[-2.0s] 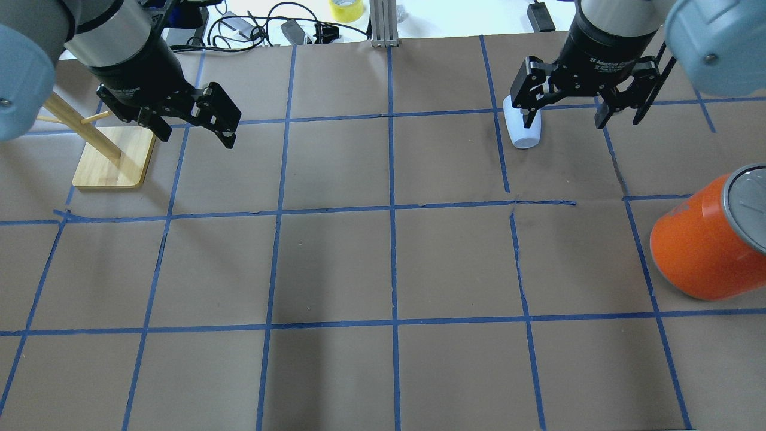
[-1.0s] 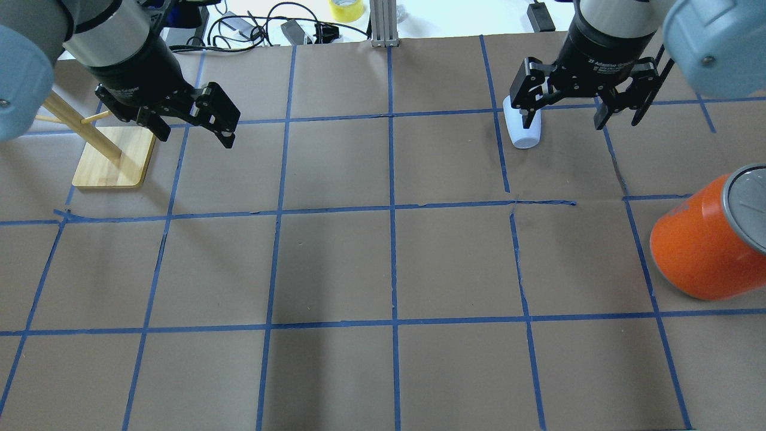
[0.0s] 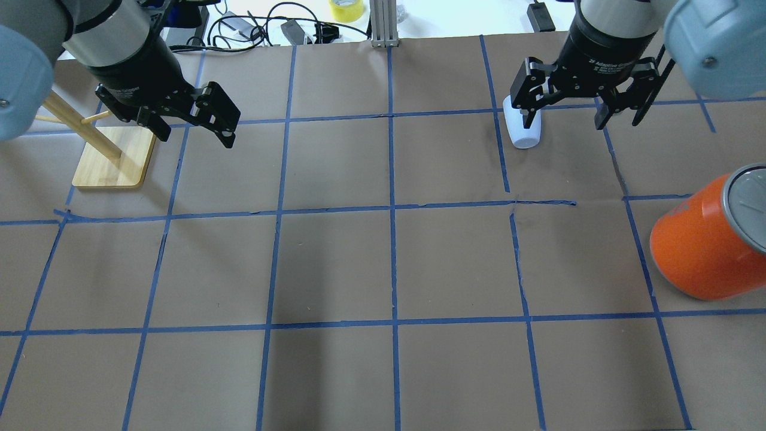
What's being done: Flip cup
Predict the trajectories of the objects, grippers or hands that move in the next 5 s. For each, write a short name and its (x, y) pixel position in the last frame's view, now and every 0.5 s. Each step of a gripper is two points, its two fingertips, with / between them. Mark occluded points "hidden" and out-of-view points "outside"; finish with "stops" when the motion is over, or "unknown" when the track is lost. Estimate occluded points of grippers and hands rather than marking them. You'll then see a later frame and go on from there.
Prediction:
pale blue cup: (522, 121) (522, 121) (522, 121) (522, 121) (522, 121) (521, 121) (519, 120) (518, 119) (519, 117) (508, 113) (465, 104)
robot's right gripper: (529, 123)/(595, 124) (528, 123)/(593, 124) (528, 129)/(590, 130) (533, 118)/(590, 122) (519, 105)/(568, 107) (507, 117)/(550, 120) (500, 123)/(540, 126) (500, 128)/(539, 131) (501, 121)/(538, 124) (501, 113)/(533, 114) (466, 111)/(497, 99)

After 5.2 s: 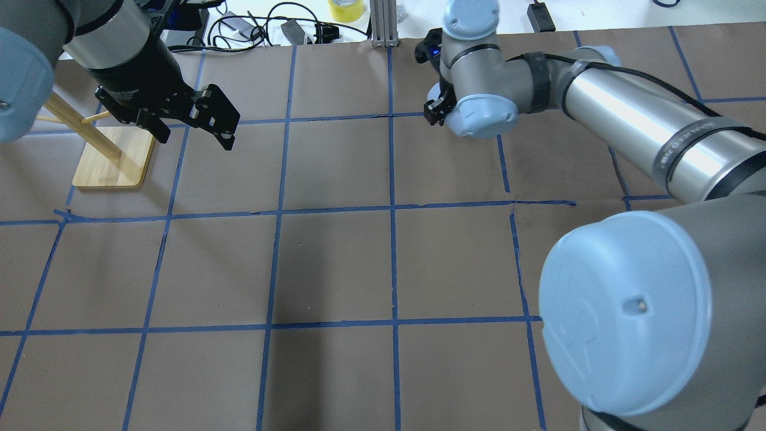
pale blue cup: (449, 101) (404, 123) (361, 145) (349, 166) (346, 175) (348, 178) stops
robot's left gripper: (170, 139)/(229, 144) (172, 139)/(230, 144) (172, 139)/(230, 144) (172, 141)/(231, 146) (172, 141)/(230, 146) (172, 141)/(230, 146) (173, 141)/(231, 146) (174, 142)/(232, 147) (174, 141)/(232, 146) (174, 141)/(232, 146) (195, 141)/(249, 144)
robot's right gripper: (439, 122)/(466, 103) (385, 147)/(396, 116) (371, 163)/(368, 131) (355, 183)/(348, 151) (351, 191)/(344, 159) (351, 193)/(344, 159) (351, 192)/(343, 154) (347, 177)/(346, 135) (393, 133)/(415, 93) (442, 116)/(488, 94) (525, 100)/(585, 95)

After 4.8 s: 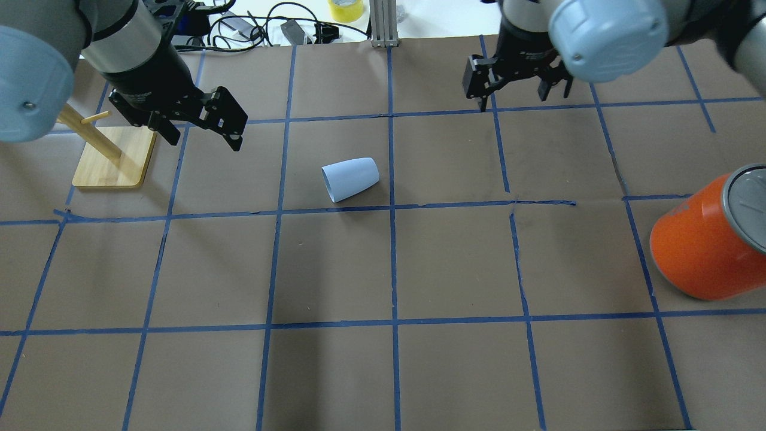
pale blue cup: (351, 180) (351, 180) (351, 180) (351, 178) (353, 175) (347, 155) (289, 123) (253, 124) (229, 139) (213, 148) (213, 148)
robot's left gripper: (180, 141)/(237, 145) (220, 148)/(267, 150) (279, 174)/(316, 165) (317, 179)/(345, 164) (337, 170)/(348, 162) (345, 142)/(346, 141) (300, 102)/(302, 101) (240, 109)/(243, 109) (219, 130)/(221, 130) (216, 138)/(227, 138) (183, 120)/(228, 122)
robot's right gripper: (484, 107)/(540, 97) (544, 93)/(607, 93) (543, 91)/(606, 93) (525, 85)/(586, 92) (526, 89)/(588, 96) (555, 121)/(622, 122) (549, 124)/(615, 127) (551, 126)/(617, 129) (565, 129)/(633, 129) (564, 134)/(632, 134) (563, 138)/(630, 138)

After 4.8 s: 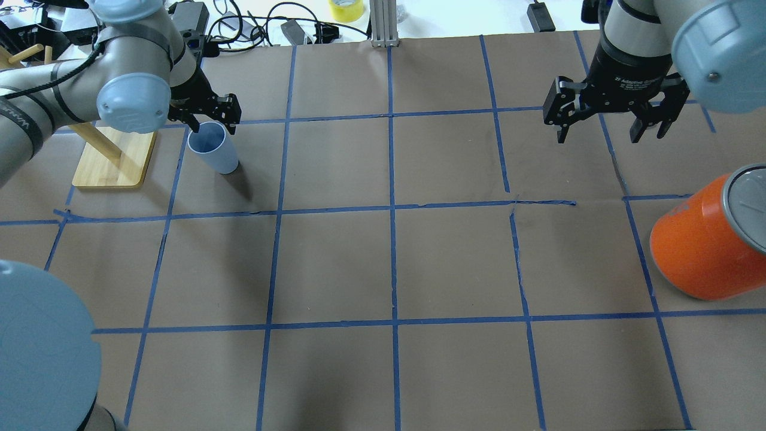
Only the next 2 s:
robot's left gripper: (201, 130)/(231, 131) (173, 112)/(224, 115) (160, 118)/(219, 125) (160, 139)/(223, 145) (155, 141)/(221, 144)
robot's right gripper: (564, 137)/(631, 137) (562, 140)/(629, 139) (561, 150)/(627, 149) stops

